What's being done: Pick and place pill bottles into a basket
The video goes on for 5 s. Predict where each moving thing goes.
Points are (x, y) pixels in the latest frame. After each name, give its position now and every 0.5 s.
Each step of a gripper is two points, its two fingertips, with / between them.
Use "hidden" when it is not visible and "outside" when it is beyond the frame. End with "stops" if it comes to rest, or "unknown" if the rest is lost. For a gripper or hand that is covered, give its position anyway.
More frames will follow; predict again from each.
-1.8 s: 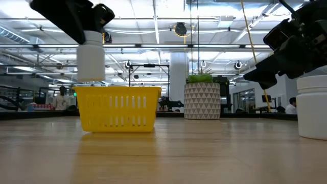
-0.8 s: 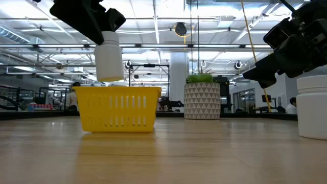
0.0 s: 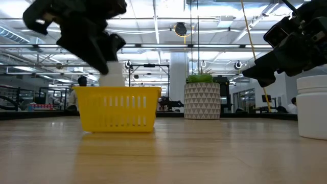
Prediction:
white pill bottle: (112, 86) (116, 102) (117, 101) (117, 95) (119, 96) (123, 105) stops
robot's left gripper: (119, 74)/(107, 72) (121, 94)/(111, 93) (119, 97)/(104, 97) (123, 81)/(111, 79) (123, 79)/(111, 77) (123, 79)/(114, 78) (101, 65)/(91, 63) (81, 45)/(69, 38) (69, 59)/(55, 53) (60, 47)/(44, 40) (47, 45)/(28, 37)

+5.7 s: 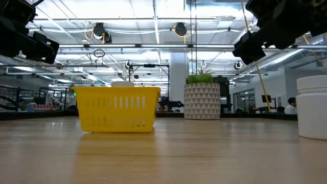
robot's left gripper: (51, 52)/(36, 46) (48, 42)/(32, 36) (44, 43)/(26, 35) (46, 43)/(28, 36) stops
robot's right gripper: (250, 39)/(234, 53) (246, 33)/(230, 47) (246, 33)/(229, 47) (255, 34)/(237, 50) (296, 39)/(266, 59) (317, 16)/(276, 31) outside/(279, 60) outside/(282, 67) outside/(286, 82) outside/(286, 90) outside/(288, 84)

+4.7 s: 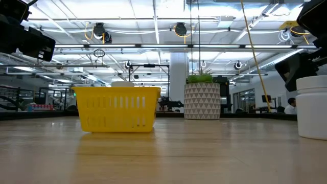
white pill bottle: (318, 107) (318, 107) (318, 107) (318, 107) (318, 107) (318, 107) (310, 94) (269, 69) (228, 59) (184, 62) (155, 65)
robot's right gripper: outside/(288, 87) outside/(288, 86) outside/(284, 84) outside/(285, 92) outside/(289, 95) outside/(291, 87) (324, 76)/(297, 83) (272, 46)/(254, 54) (230, 34)/(217, 43) (186, 43)/(177, 50) (156, 47)/(149, 53)

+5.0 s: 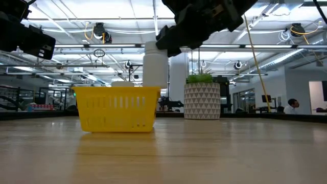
white pill bottle: (123, 105) (123, 105) (123, 105) (120, 105) (116, 105) (116, 105) (119, 105) stops
white pill bottle: (155, 65) (149, 64) (149, 64) (147, 71) (146, 81) (145, 94) (147, 103) stops
yellow plastic basket: (117, 109) (117, 109) (117, 109) (119, 109) (123, 109) (126, 109) (130, 109) stops
robot's right gripper: (156, 47)/(149, 53) (150, 46)/(144, 52) (150, 46)/(143, 52) (149, 47)/(143, 52) (146, 66)/(140, 71) (145, 81)/(139, 85) (147, 82)/(141, 86) (147, 80)/(139, 85) (182, 50)/(170, 58) (273, 25)/(243, 49) outside/(290, 34)

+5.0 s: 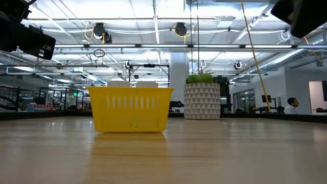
robot's right gripper: outside/(290, 34) outside/(313, 42) outside outside outside outside outside outside outside outside/(293, 64) (211, 39)/(198, 51)

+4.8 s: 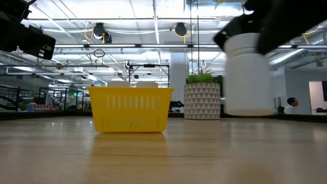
white pill bottle: (119, 105) (119, 105) (119, 105) (119, 105) (119, 104) (120, 104) (120, 105) (121, 105) (128, 105) (150, 106) (150, 106)
white pill bottle: (147, 105) (147, 105) (147, 105) (147, 105) (147, 105) (147, 105) (147, 105) (149, 105) (157, 106) (177, 107) (177, 107)
white pill bottle: (248, 75) (180, 38) (155, 44) (147, 59) (155, 66) (152, 71) (142, 89) (142, 91) (146, 94) (161, 104) (161, 105)
yellow plastic basket: (130, 109) (130, 109) (130, 109) (130, 109) (130, 109) (130, 109) (130, 109) (131, 110) (138, 110) (162, 110) (162, 110)
robot's right gripper: (251, 53)/(231, 65) (184, 20)/(174, 33) (160, 26)/(153, 36) (152, 44)/(146, 52) (159, 51)/(152, 59) (157, 55)/(151, 62) (148, 76)/(142, 82) (148, 78)/(141, 85) (156, 87)/(148, 91) (168, 92)/(159, 93) (167, 88)/(154, 91)

